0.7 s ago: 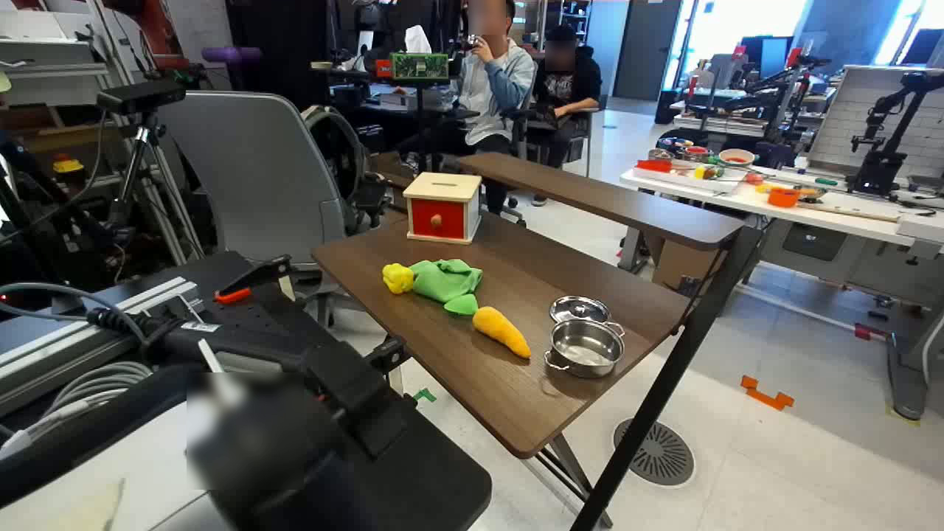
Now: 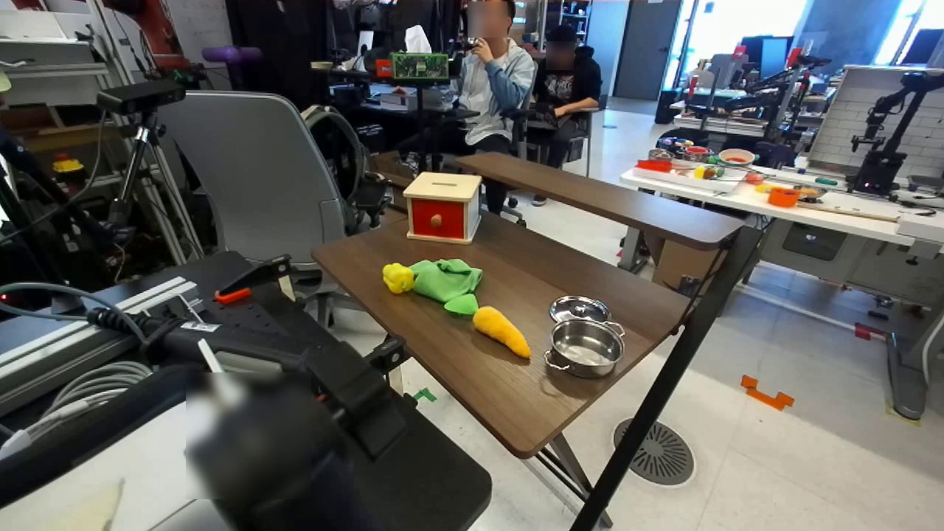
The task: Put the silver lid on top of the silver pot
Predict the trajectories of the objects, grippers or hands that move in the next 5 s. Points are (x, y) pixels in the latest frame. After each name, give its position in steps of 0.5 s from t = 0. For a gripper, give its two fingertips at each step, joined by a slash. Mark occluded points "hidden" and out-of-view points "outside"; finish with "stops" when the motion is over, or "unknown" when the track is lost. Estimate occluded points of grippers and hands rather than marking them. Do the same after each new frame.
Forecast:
silver lid: (580, 310) (580, 310) (580, 310) (580, 310) (580, 310) (581, 311) (582, 312) (586, 302) (592, 284) (582, 290) (562, 311)
gripper: (348, 31)/(307, 33) (467, 111)/(429, 102) (521, 212)/(486, 195) (555, 271)/(520, 250) (581, 291)/(545, 268) (596, 313)/(560, 289) (593, 324)/(567, 305) (587, 313)/(580, 308) (597, 295)/(589, 290) (582, 271)/(574, 266) (562, 312)/(554, 305)

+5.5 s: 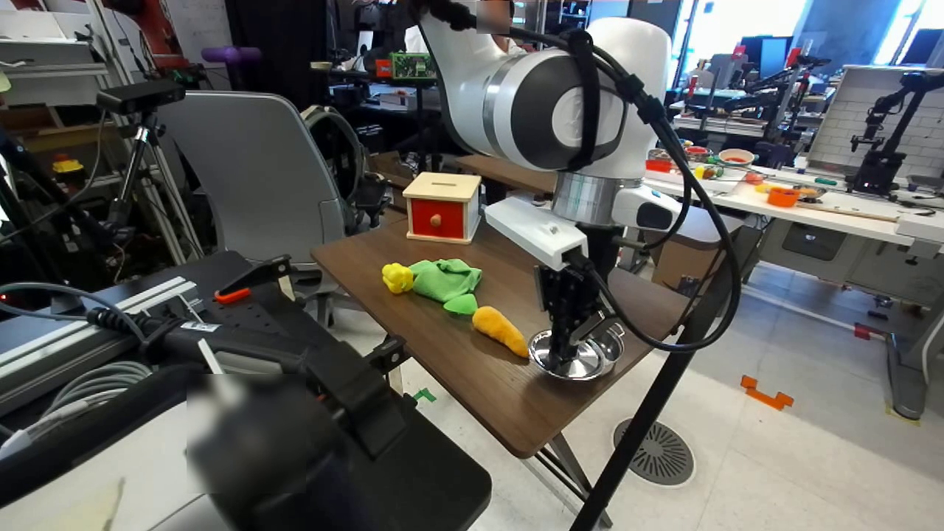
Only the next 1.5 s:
silver lid: (565, 354) (579, 343) (587, 342) (586, 340)
gripper: (567, 357)/(558, 349) (578, 344)/(570, 337) (589, 342)/(581, 335) (586, 340)/(577, 333)

